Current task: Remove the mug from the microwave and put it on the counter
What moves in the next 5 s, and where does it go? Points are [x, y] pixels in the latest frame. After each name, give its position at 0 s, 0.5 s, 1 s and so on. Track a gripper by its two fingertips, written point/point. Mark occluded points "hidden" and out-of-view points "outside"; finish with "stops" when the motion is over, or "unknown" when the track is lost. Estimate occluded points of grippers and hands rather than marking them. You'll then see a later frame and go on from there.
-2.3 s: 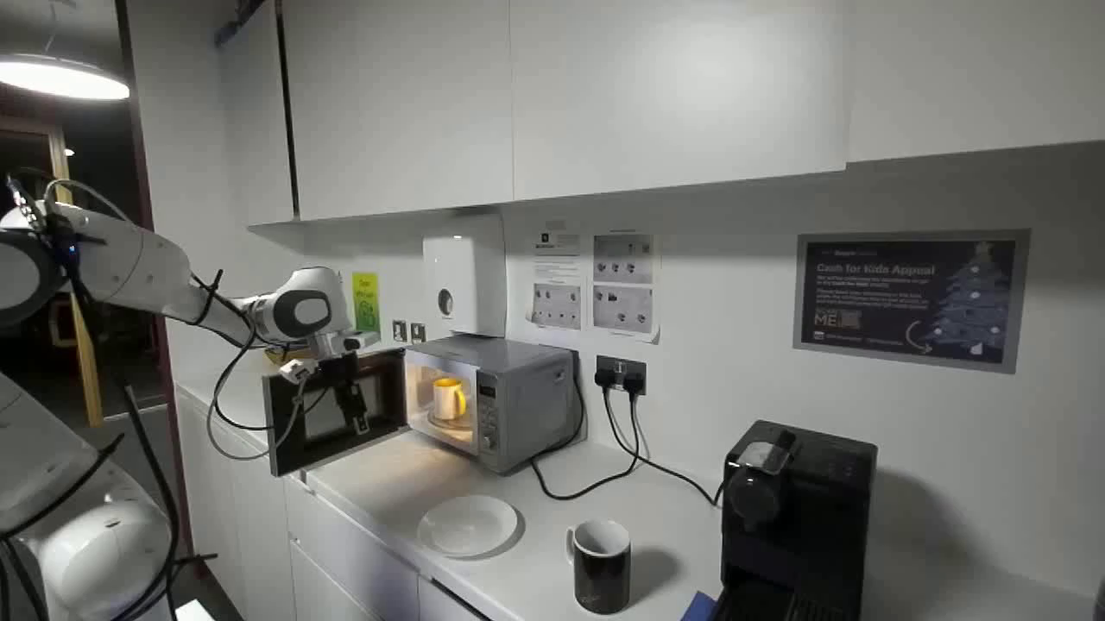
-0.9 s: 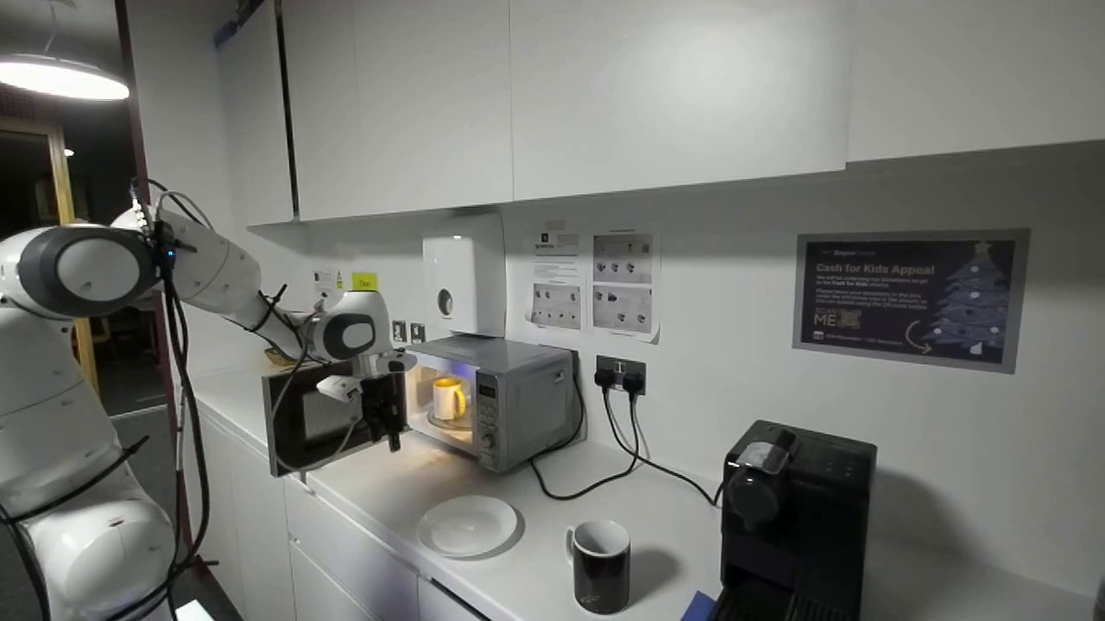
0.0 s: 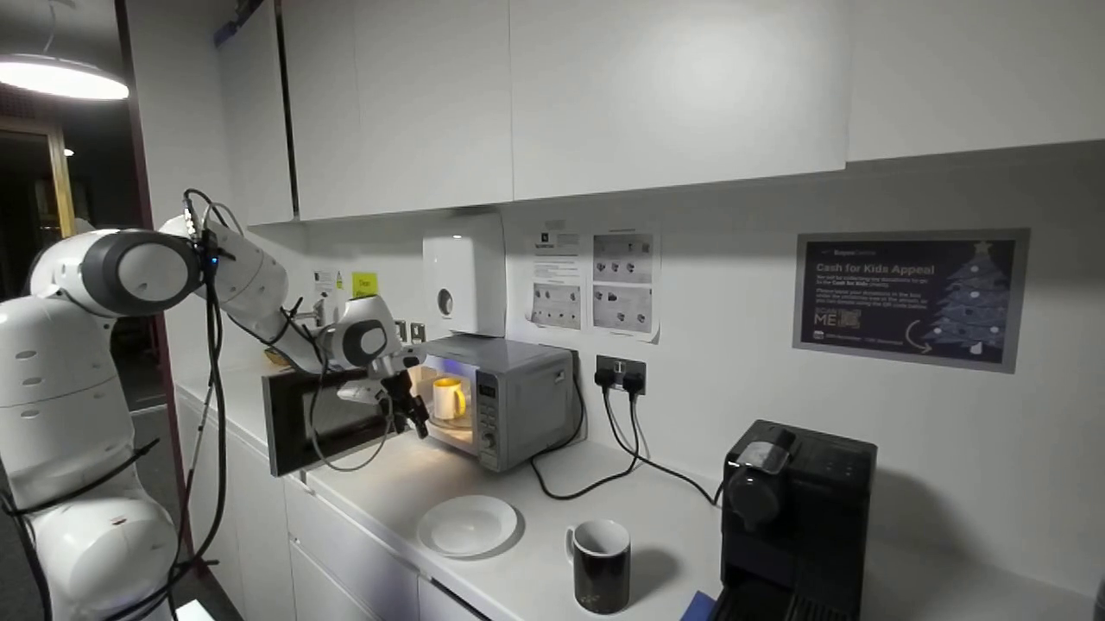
gripper: [425, 437]/[403, 432] [433, 436]/[409, 432] [439, 435]/[415, 432] [442, 435]/[419, 431] stops

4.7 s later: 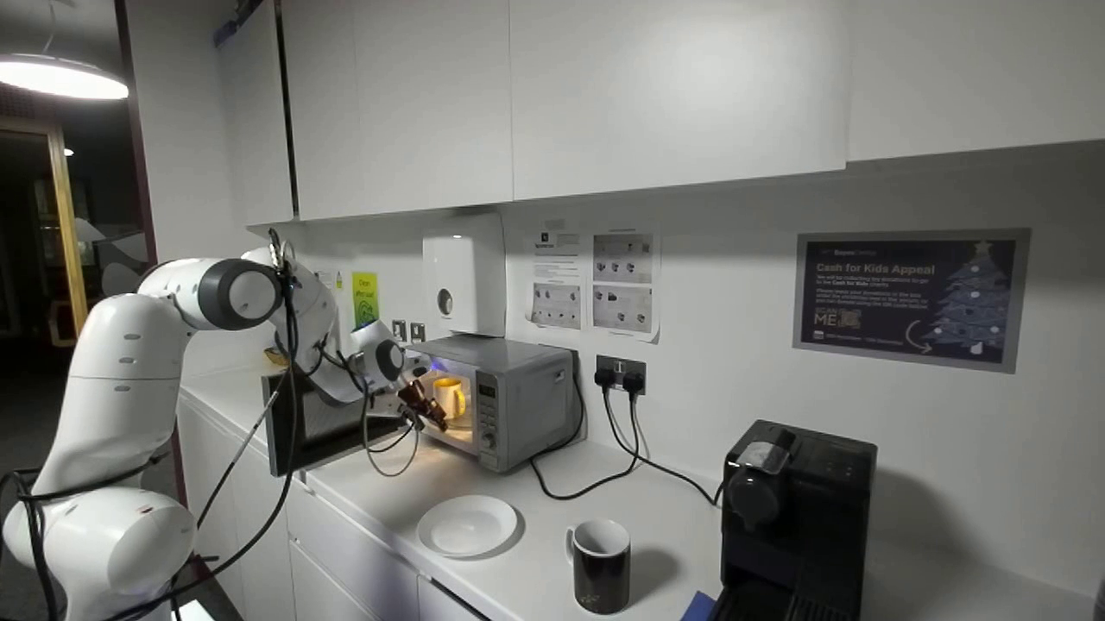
gripper: [445, 430]/[424, 429] [447, 427]/[427, 425] [451, 426]/[432, 424] [453, 429]/[435, 426] [455, 425]/[437, 422] [459, 417]/[440, 413] [466, 415]/[448, 412] [472, 418]/[453, 414] stops

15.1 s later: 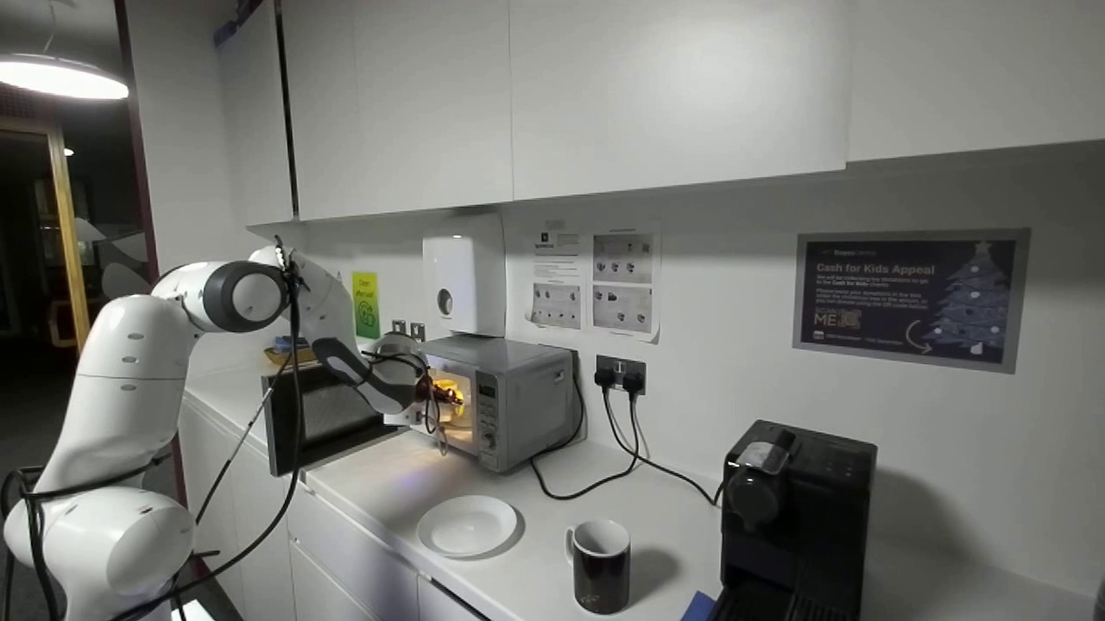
white and yellow mug: [447, 397] [445, 393] [442, 395] [435, 400] [426, 407] [416, 416] [413, 420] [410, 424] [409, 428] [409, 432] [406, 440]
gripper: [461, 404]/[459, 404] [458, 401]/[457, 401] [455, 402]/[454, 402] [450, 405]/[449, 405] [440, 414]/[439, 413] [432, 422]/[430, 422] [428, 423]/[426, 423] [427, 423]/[425, 423] [425, 434]/[424, 434] [425, 438]/[423, 437] [423, 447]/[421, 446]

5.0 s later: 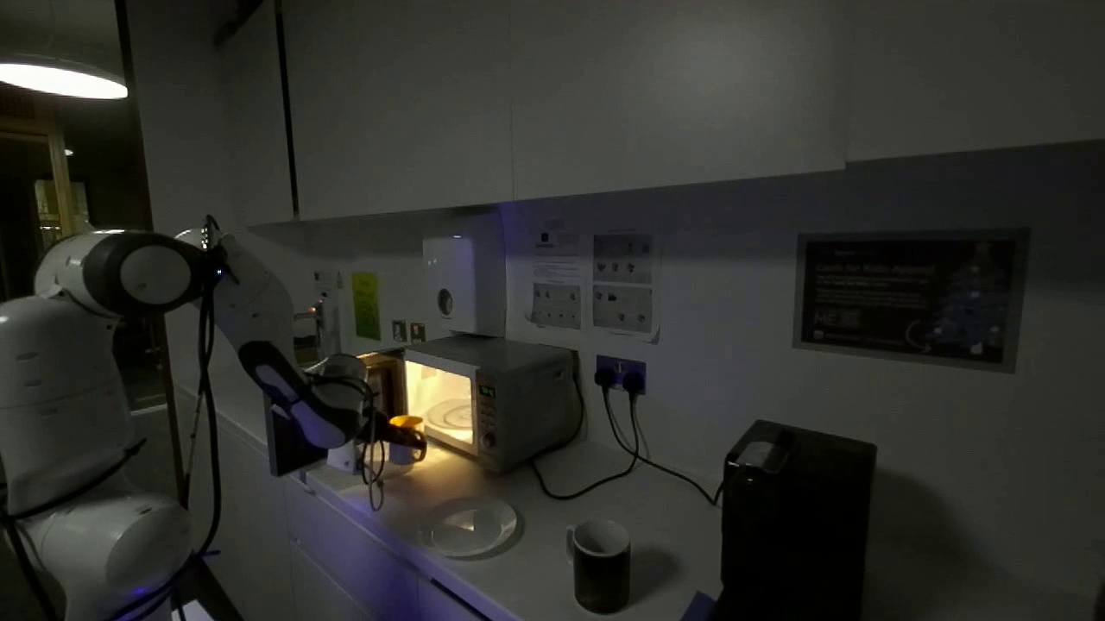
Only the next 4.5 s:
gripper: [423, 447]/[421, 446] [422, 453]/[420, 453] [425, 454]/[415, 453] [419, 458]/[397, 454] [407, 460]/[383, 453] [402, 468]/[378, 456] [407, 472]/[384, 459] [409, 463]/[386, 450] stops

